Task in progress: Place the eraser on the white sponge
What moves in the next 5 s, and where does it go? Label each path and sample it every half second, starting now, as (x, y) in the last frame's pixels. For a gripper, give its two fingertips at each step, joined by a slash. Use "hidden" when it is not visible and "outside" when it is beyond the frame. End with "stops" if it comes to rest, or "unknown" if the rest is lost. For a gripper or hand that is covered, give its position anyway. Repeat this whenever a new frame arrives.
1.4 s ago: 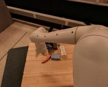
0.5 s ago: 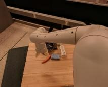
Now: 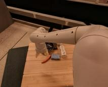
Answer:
robot's right gripper: (37, 57)/(48, 56) (37, 57)/(48, 56) (41, 49)/(52, 48) (46, 39)/(56, 37) (47, 39)/(57, 36) (58, 36)/(68, 34) (59, 36)/(68, 34) (58, 38)/(67, 36) (58, 40)/(66, 39) (58, 41)/(66, 39) (58, 44)/(66, 43)

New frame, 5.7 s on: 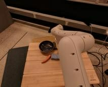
black bowl: (46, 47) (46, 47) (46, 47) (44, 46) (43, 46) stops
robot's right gripper: (57, 48)/(65, 45) (55, 48)/(62, 45) (54, 49)/(61, 45) (51, 48)/(58, 44) (51, 48)/(58, 45) (52, 47)/(59, 44) (52, 48)/(59, 46) (54, 47)/(57, 46) (55, 46)/(55, 46) (55, 44)/(55, 44) (55, 45)/(56, 45)

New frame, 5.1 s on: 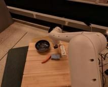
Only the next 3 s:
small black eraser: (56, 46) (55, 49) (55, 52) (56, 54) (56, 56) stops
robot's right gripper: (55, 45)/(56, 45) (54, 48)/(55, 48) (54, 51)/(55, 51) (55, 53)/(56, 53) (55, 55)/(56, 55) (54, 57)/(57, 55) (52, 58)/(59, 54)

